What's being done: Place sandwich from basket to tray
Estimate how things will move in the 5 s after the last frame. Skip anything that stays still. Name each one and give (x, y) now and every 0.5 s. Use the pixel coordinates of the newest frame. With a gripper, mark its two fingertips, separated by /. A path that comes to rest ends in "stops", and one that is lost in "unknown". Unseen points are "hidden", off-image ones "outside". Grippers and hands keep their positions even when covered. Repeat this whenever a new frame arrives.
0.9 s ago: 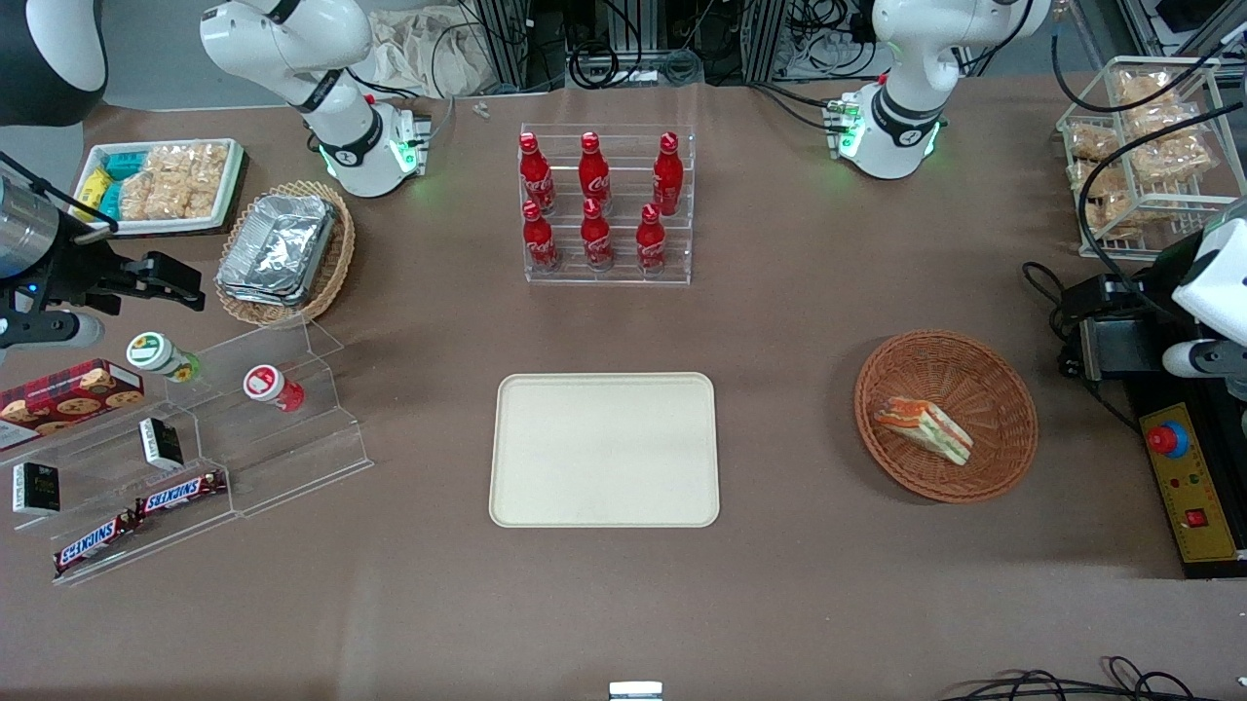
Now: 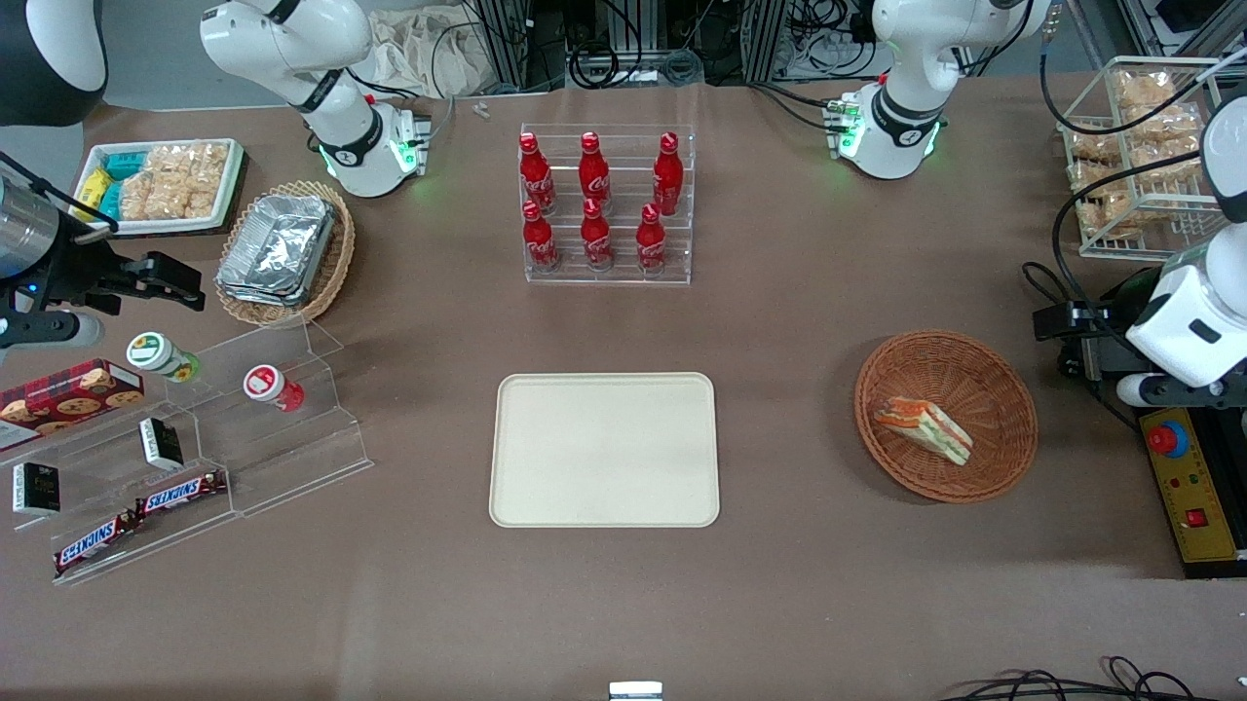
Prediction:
wrapped triangular sandwich: (926, 426) (926, 426) (926, 426) (926, 426) (926, 426) (936, 407) (945, 388) (934, 369) (911, 351) hidden hidden
gripper: (1038, 343)/(1117, 341) (1005, 361)/(1074, 355) (983, 422)/(1023, 387) (957, 454)/(979, 410) (945, 460)/(962, 415) (934, 455)/(951, 413) (948, 422)/(956, 405) (1011, 371)/(1016, 361) (926, 358)/(935, 351) (742, 363)/(753, 362) (693, 414)/(702, 413)

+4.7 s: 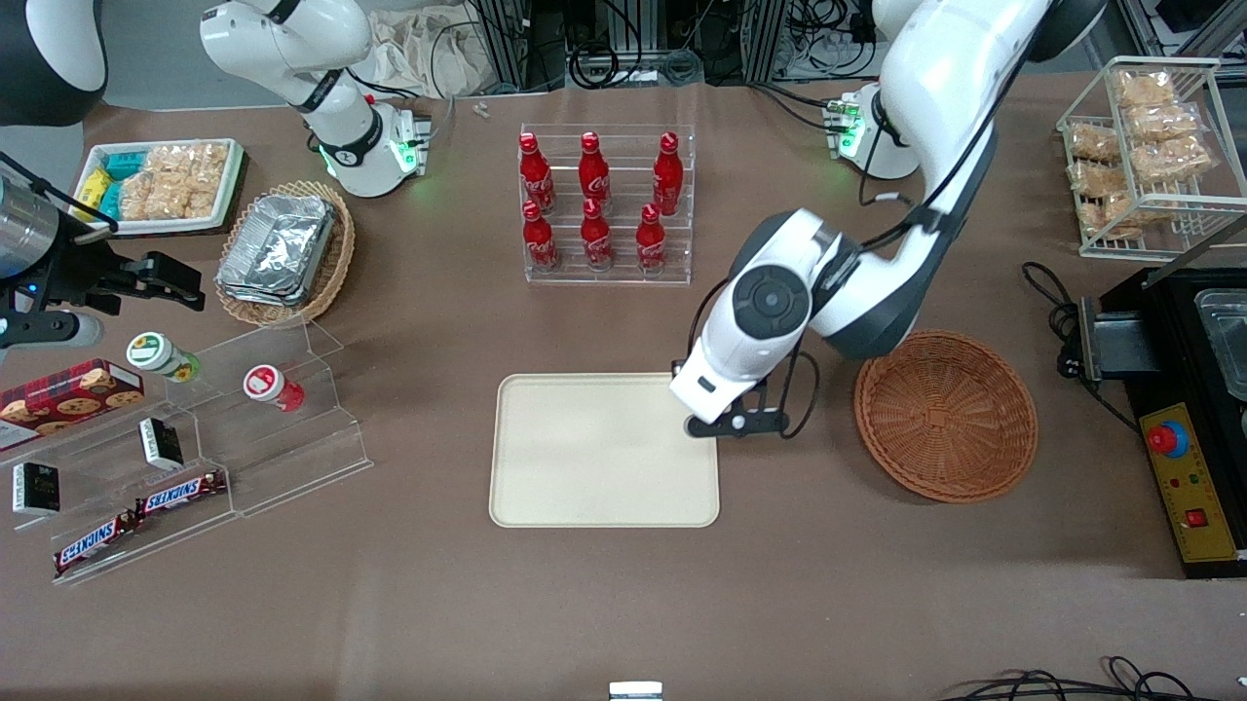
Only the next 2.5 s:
gripper: (705, 390)/(715, 389) (684, 423)/(693, 422) (669, 428)/(700, 428) (696, 418)/(757, 415) (847, 378)/(921, 373) (954, 322)/(1037, 313)

